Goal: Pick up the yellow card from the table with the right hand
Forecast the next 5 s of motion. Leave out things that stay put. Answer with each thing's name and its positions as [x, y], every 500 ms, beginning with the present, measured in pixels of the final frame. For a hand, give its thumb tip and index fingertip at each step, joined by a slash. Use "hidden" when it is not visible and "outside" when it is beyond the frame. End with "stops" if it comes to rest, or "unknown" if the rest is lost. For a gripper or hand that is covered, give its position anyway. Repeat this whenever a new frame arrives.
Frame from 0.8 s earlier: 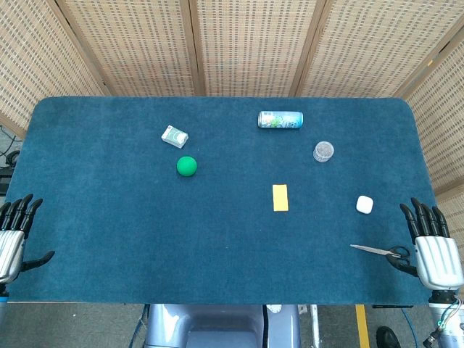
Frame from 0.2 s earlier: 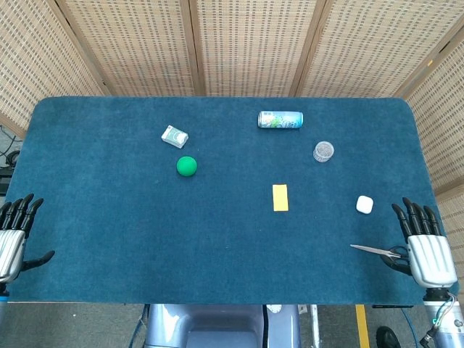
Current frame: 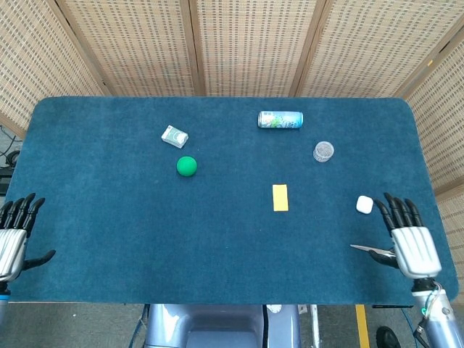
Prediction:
right hand: [370, 251]/[376, 200] [336, 209]/[332, 177] [306, 186]/[297, 168] [287, 189]/[280, 175] [279, 190]/[273, 177] [277, 193]/[271, 181] [278, 196]/[273, 184] [282, 197]/[276, 187] [286, 197]/[281, 188] [287, 191]/[283, 183] [282, 190]/[278, 181]

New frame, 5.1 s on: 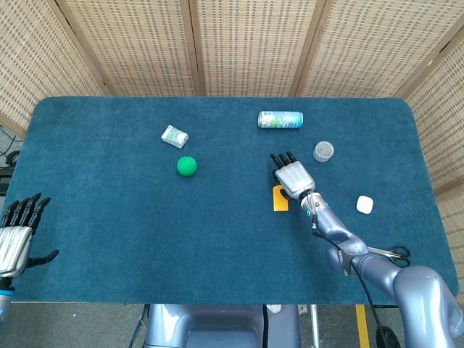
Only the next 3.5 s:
yellow card: [281, 198] [281, 198] [281, 198] [281, 199] [281, 199] [282, 199] [288, 209] [307, 241]
right hand: [281, 190]/[276, 181] [279, 191]/[275, 181] [278, 193]/[275, 183] [278, 194]/[276, 188] [278, 193]/[276, 189] [279, 193]/[278, 189] [289, 205]/[287, 200] [313, 239]/[310, 233]

